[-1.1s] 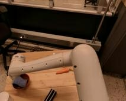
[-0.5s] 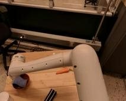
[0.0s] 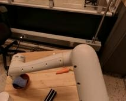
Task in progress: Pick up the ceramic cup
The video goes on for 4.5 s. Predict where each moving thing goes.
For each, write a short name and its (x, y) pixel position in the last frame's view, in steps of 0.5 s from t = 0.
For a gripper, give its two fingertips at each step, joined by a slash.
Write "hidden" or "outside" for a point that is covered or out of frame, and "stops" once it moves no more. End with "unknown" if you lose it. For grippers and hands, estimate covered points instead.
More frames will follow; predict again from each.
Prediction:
white ceramic cup: (5, 98) (5, 98) (5, 98) (5, 98) (5, 98) (5, 98) (5, 98) (5, 98) (5, 97) (4, 94)
robot's right gripper: (20, 71)/(7, 84) (20, 71)/(7, 84) (20, 71)/(7, 84) (15, 73)/(2, 87) (9, 74)/outside (6, 83)/outside (4, 90)/outside (5, 90)/outside (7, 95)/(4, 100) (5, 86)/(4, 87)

